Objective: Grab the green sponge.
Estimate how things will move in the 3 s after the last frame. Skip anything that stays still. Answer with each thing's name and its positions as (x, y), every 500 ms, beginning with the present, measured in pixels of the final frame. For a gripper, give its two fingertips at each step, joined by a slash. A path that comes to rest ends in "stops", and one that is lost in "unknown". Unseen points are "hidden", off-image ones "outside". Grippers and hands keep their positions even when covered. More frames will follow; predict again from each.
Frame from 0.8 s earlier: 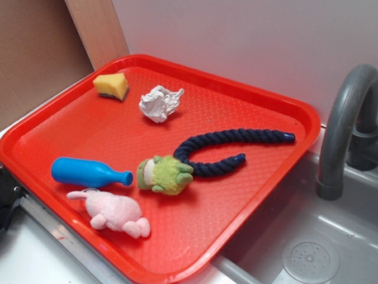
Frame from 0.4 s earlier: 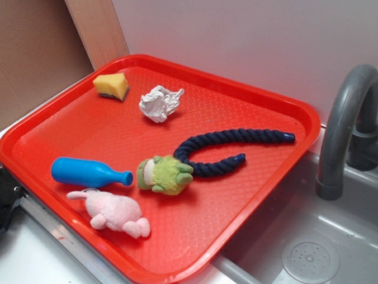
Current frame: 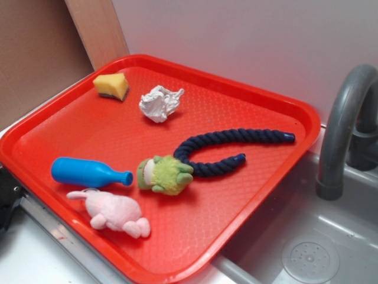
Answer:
yellow sponge with dark green pad: (111, 86) (111, 86) (111, 86) (111, 86) (116, 83) (122, 78) (130, 42)
robot's right gripper: outside outside/(30, 10) (32, 49)/(67, 28) (83, 82)/(103, 62) (98, 95)/(114, 77) (106, 94)/(119, 82) (123, 44)/(143, 35)

